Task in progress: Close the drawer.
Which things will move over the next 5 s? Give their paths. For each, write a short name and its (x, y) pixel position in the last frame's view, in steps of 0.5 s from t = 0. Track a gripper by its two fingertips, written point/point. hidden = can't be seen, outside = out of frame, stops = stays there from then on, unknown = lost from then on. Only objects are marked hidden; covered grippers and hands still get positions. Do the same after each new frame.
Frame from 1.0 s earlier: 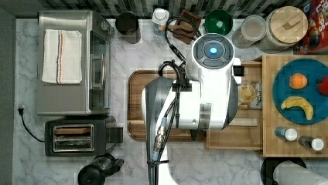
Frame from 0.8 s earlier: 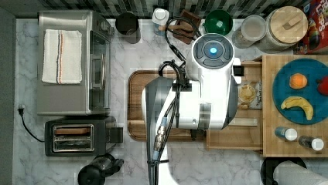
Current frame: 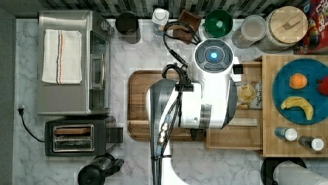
wooden drawer with black handle: (234, 105) (234, 105) (234, 105) (234, 105) (234, 105) (234, 105) (234, 105) (237, 105) (240, 105) (249, 105) (260, 105)
gripper: (206, 90)/(192, 79) (200, 97)/(177, 87) (181, 91)/(161, 87) (161, 93)/(156, 92) (164, 101)/(159, 102) (169, 101)/(165, 102) (180, 105)/(176, 106) (193, 108)/(189, 109) (197, 102)/(193, 103) (206, 100)/(202, 101) (219, 98)/(215, 99)

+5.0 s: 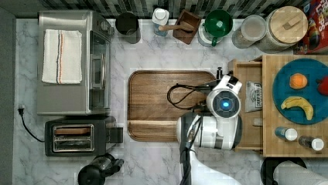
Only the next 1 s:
wooden drawer with black handle: (260, 105) (280, 105) (288, 105)
gripper: (219, 98)/(215, 99) (241, 99)/(237, 100) (247, 100)/(243, 100)

